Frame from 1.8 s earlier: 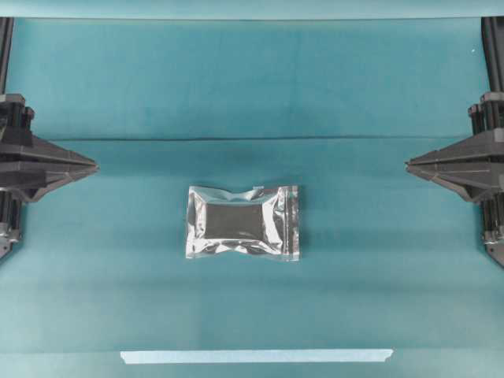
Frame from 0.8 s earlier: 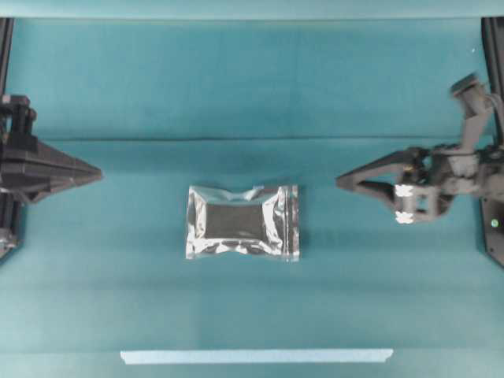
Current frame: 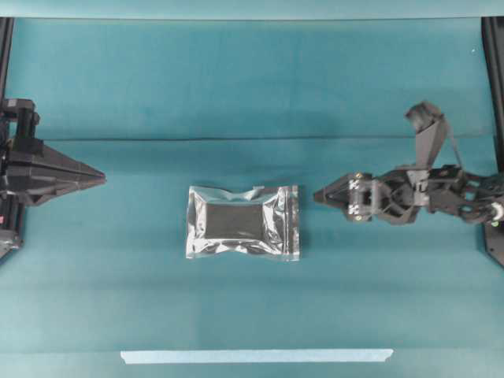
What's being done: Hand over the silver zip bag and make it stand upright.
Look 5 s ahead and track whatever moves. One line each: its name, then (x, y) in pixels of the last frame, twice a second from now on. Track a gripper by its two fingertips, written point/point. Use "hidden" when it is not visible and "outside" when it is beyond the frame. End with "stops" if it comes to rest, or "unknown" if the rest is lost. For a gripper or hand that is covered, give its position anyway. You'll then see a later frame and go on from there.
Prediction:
silver zip bag: (243, 223) (243, 223) (243, 223) (243, 223) (243, 222) (244, 222) (246, 223) (247, 223) (250, 221) (257, 208) (262, 208)
robot's left gripper: (105, 177)/(105, 177) (106, 176)/(106, 176) (107, 172)/(107, 172) (106, 169)/(106, 169) (106, 169)/(106, 169) (106, 168)/(106, 168) (106, 166)/(106, 166) (105, 173)/(105, 173) (106, 173)/(106, 173) (115, 170)/(115, 170) (124, 162)/(124, 186)
robot's right gripper: (313, 194)/(338, 194) (298, 220)/(326, 222) (288, 211)/(317, 213) (266, 214)/(296, 216) (264, 215)/(294, 217) (284, 215)/(288, 215) (284, 212)/(287, 212) (269, 217)/(272, 215) (267, 204)/(270, 201) (267, 194)/(269, 189) (258, 189)/(259, 184)

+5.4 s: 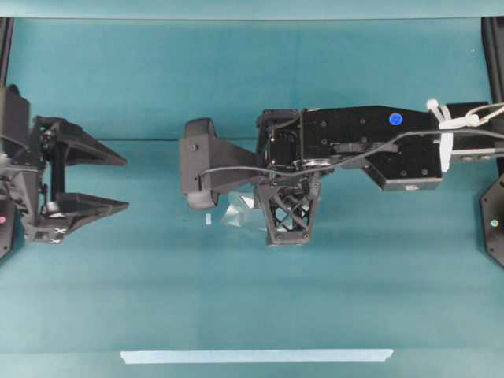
robot's left gripper: (131, 157)/(133, 208) (135, 160)/(138, 212) (135, 164)/(138, 215) (141, 164)/(144, 214) (187, 168)/(190, 217) (223, 176)/(227, 223) (253, 187)/(258, 234) (261, 187)/(267, 229) (266, 203)/(268, 219) stops
robot's right gripper: (265, 194)/(265, 189) (265, 197)/(264, 193) (256, 190)/(254, 186) (257, 192)/(256, 187) (256, 194)/(255, 189) (252, 196)/(251, 191) (252, 199)/(251, 194) (252, 199)/(250, 195) (251, 201)/(250, 196) (251, 201)/(250, 196) (260, 222)/(254, 184)

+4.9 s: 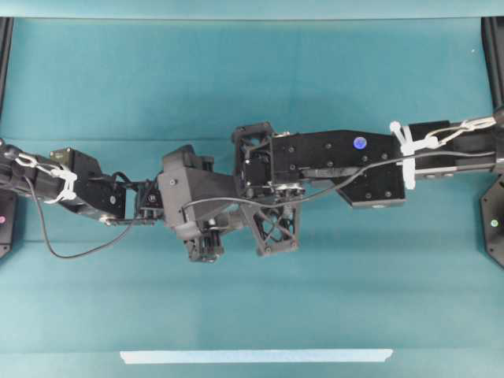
robot's right gripper: (255, 207)/(252, 191) (246, 229)/(243, 171) (259, 219)/(265, 160) (277, 229)/(282, 169) (317, 227)/(319, 164) (349, 222)/(348, 158) (349, 214)/(350, 152) (353, 215)/(354, 155) stops

